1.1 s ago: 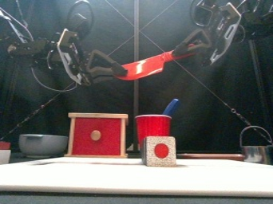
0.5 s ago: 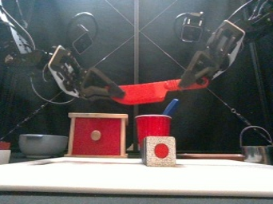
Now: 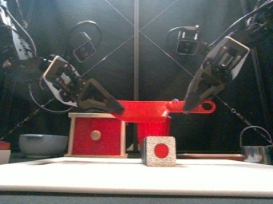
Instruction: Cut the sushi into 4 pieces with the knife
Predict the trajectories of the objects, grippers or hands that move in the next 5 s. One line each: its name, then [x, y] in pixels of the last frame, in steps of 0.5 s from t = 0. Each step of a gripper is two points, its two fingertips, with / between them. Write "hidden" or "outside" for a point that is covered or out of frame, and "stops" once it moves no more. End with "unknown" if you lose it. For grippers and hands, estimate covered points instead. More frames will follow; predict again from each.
red plastic knife: [158, 110] [160, 119] [161, 126] [162, 133] [163, 145] [163, 147] [162, 145] [163, 113] [164, 121] [166, 124] [168, 125]
robot's left gripper: [111, 98]/[111, 97] [114, 111]/[114, 111] [114, 116]/[114, 115] [112, 119]/[112, 118] [111, 136]/[111, 136] [114, 140]/[114, 139] [116, 134]/[116, 134] [117, 100]/[117, 99] [114, 111]/[114, 110] [115, 113]/[115, 112] [114, 117]/[113, 117]
robot's right gripper: [189, 101]/[188, 102] [191, 112]/[191, 113] [192, 115]/[191, 115] [192, 120]/[191, 121] [196, 136]/[195, 137] [192, 137]/[191, 138] [189, 135]/[188, 135] [191, 98]/[190, 99] [196, 105]/[195, 106] [196, 110]/[196, 111] [200, 119]/[199, 120]

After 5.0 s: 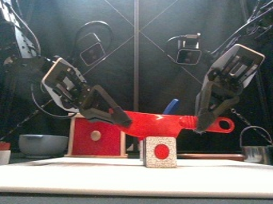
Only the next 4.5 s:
red plastic knife: [168, 124] [168, 140] [170, 148] [166, 141] [165, 120] [166, 118] [168, 126] [167, 140] [168, 145] [168, 149]
green toy sushi slice: [151, 150] [123, 154] stops
robot's left gripper: [114, 117]/[113, 117] [113, 125]/[112, 124] [113, 144]/[113, 143] [119, 136]/[119, 135] [116, 105]/[116, 104] [113, 107]/[112, 107] [110, 113]/[110, 112] [108, 126]/[107, 125] [108, 143]/[107, 143] [116, 135]/[115, 134]
robot's right gripper: [199, 118]/[198, 119] [201, 126]/[200, 127] [202, 134]/[201, 134] [194, 128]/[194, 128] [196, 101]/[195, 102] [198, 104]/[197, 105] [201, 112]/[200, 113] [203, 121]/[202, 122] [205, 134]/[204, 135] [198, 133]/[197, 134]

